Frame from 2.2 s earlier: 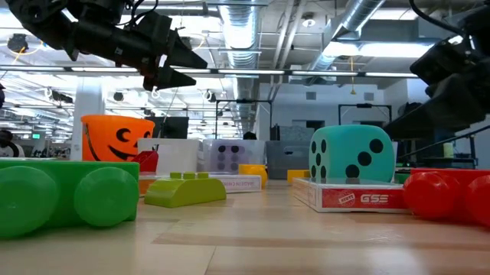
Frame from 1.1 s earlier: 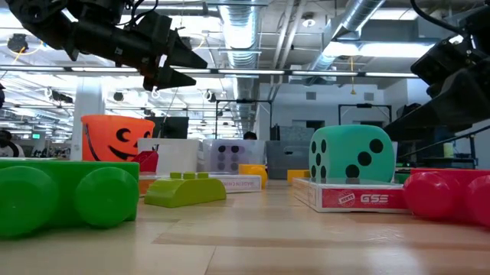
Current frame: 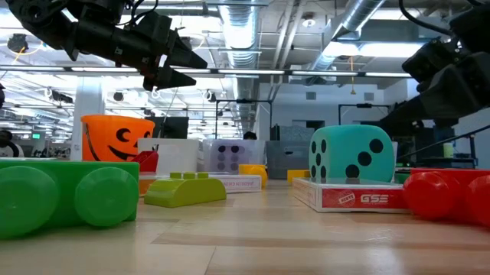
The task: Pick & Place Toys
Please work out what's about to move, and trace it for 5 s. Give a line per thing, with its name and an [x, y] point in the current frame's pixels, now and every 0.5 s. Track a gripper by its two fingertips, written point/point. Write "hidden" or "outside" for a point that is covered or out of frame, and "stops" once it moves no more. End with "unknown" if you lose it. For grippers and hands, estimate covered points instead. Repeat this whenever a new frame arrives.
teal foam die: [351, 157] [351, 157] [348, 157] [329, 157] [314, 156] [303, 141] [283, 109] [263, 77] [234, 115] [242, 124] [243, 125]
robot's left gripper: [196, 82]/[207, 66] [196, 82]/[207, 66] [196, 82]/[207, 66] [196, 82]/[207, 66] [196, 83]/[207, 67] [196, 83]/[207, 67] [196, 83]/[207, 66] [188, 78]/[196, 68] [183, 64]/[190, 55] [183, 55]/[190, 47] [184, 52]/[190, 45]
robot's right gripper: [389, 117]/[365, 133] [388, 113]/[362, 129] [383, 143]/[358, 151] [353, 152]/[330, 156] [339, 153]/[319, 159] [318, 138]/[308, 149] [270, 68]/[276, 81] [265, 76]/[277, 82] [238, 114]/[248, 113] [245, 122]/[254, 120] [247, 126]/[255, 123]

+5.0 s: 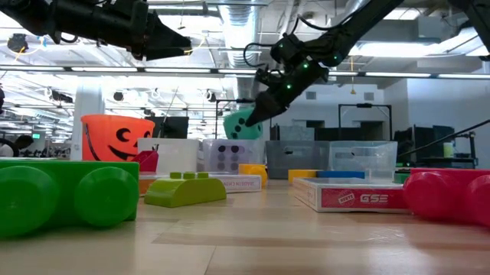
blue toy block: [341, 178] [341, 178] [341, 178] [341, 178] [341, 178] [341, 178] [341, 178] [341, 178] [340, 178] [339, 178] [337, 157]
flat dark green block: [417, 182] [417, 182] [417, 182] [417, 182] [417, 182] [417, 182] [417, 182] [417, 182] [412, 182] [400, 182] [395, 182]
robot's left gripper: [184, 52]/[190, 45] [184, 52]/[190, 45] [184, 52]/[190, 45] [183, 51]/[191, 44] [186, 34]/[195, 18] [201, 56]/[212, 39] [205, 51]/[213, 32] stops
robot's right gripper: [247, 126]/[255, 123] [246, 125]/[255, 122] [227, 117]/[236, 114] [252, 90]/[262, 87] [310, 105]/[318, 107] [334, 119]/[329, 124] [362, 130]/[354, 137] [364, 160]/[357, 160] [340, 190]/[335, 183] [336, 197]/[332, 192] [333, 188]/[332, 186]

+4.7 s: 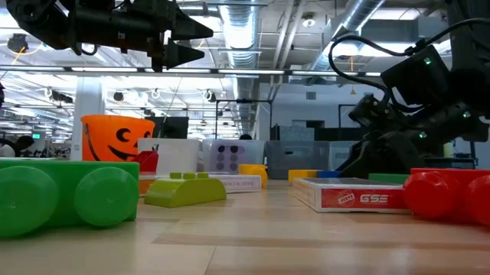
blue toy block: [338, 178] [335, 143] [335, 164] [340, 178] [340, 178] [340, 178] [341, 178] [341, 178] [338, 176] [333, 173] [330, 174]
robot's left gripper: [205, 53]/[213, 34] [205, 53]/[213, 34] [200, 51]/[212, 36] [194, 48]/[208, 35] [196, 55]/[209, 41] [197, 55]/[209, 40] [199, 56]/[211, 42] stops
robot's right gripper: [336, 196]/[332, 193] [321, 147]/[320, 149] [312, 90]/[313, 91] [318, 124]/[320, 126] [338, 133]/[346, 139] [336, 163]/[348, 167] [310, 157]/[327, 154] [339, 161]/[357, 157] [345, 174]/[365, 171] [331, 185]/[348, 180] [340, 183]/[341, 183]

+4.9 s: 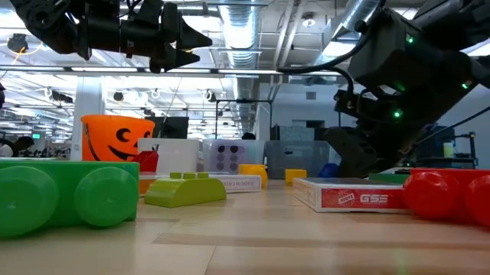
blue toy block: [332, 173] [325, 175] [324, 175] [322, 175] [321, 175] [321, 175] [319, 175] [316, 175] [292, 173] [268, 172] [243, 170]
yellow toy block: [296, 176] [296, 176] [296, 176] [295, 176] [294, 176] [292, 176] [292, 176] [292, 176] [247, 175] [202, 174] [158, 173]
red toy block: [144, 164] [144, 164] [144, 164] [144, 164] [144, 164] [144, 164] [144, 164] [144, 164] [138, 164] [133, 164] [127, 163]
robot's left gripper: [200, 57]/[212, 43] [200, 57]/[212, 43] [200, 57]/[212, 43] [200, 57]/[212, 43] [200, 60]/[212, 46] [200, 62]/[212, 49] [200, 62]/[212, 49] [200, 65]/[212, 52] [200, 67]/[212, 55] [204, 83]/[208, 73] [160, 128]/[161, 128]
robot's right gripper: [337, 185]/[342, 183] [336, 175]/[337, 175] [327, 176]/[340, 172] [304, 166]/[327, 166] [312, 192]/[338, 190] [339, 191]/[362, 189] [339, 183]/[353, 179] [327, 180]/[339, 178] [325, 158]/[326, 158] [310, 140]/[312, 138] [304, 138]/[308, 135]

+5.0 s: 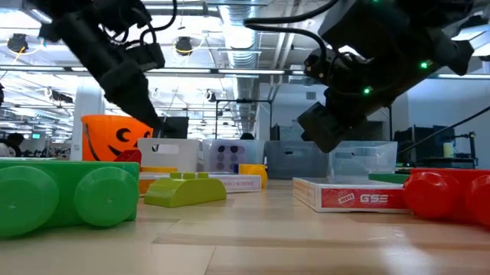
red toy block: [127, 163] [127, 163] [127, 163] [133, 156] [171, 117] [209, 79] [243, 70] [275, 121] [304, 164] [317, 168] [317, 168]
robot's left gripper: [160, 128]/[161, 128] [129, 124]/[146, 116] [115, 159]/[134, 155] [121, 172]/[141, 169] [122, 175]/[131, 173] [202, 90]/[207, 78] [244, 72]/[249, 67] [279, 91]/[286, 86] [284, 91]/[294, 83] [276, 63]/[263, 45] [188, 114]/[162, 118]
robot's right gripper: [304, 138]/[308, 135] [303, 141]/[307, 138] [305, 146]/[309, 143] [307, 148]/[311, 146] [307, 148]/[311, 146] [309, 127]/[314, 124] [313, 77]/[318, 77] [323, 39]/[328, 40] [322, 39]/[326, 41] stops

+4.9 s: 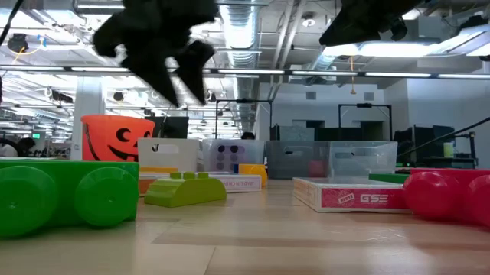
yellow toy block: [158, 173] [158, 173] [158, 173] [158, 173] [158, 173] [177, 146] [190, 48] [174, 7] [166, 2] stops
robot's left gripper: [202, 106]/[178, 110] [181, 133]/[156, 138] [159, 169]/[133, 177] [167, 170]/[140, 177] [159, 172]/[138, 177] [158, 170]/[148, 174] [188, 57]/[179, 44] [169, 26]/[156, 3] [160, 23]/outside [162, 22]/outside outside
robot's right gripper: [321, 43]/[325, 44] [319, 46]/[323, 47] [319, 46]/[322, 47] [319, 46]/[322, 47] [319, 45]/[323, 47] [319, 45]/[322, 47] [303, 13]/[303, 14] outside outside outside outside

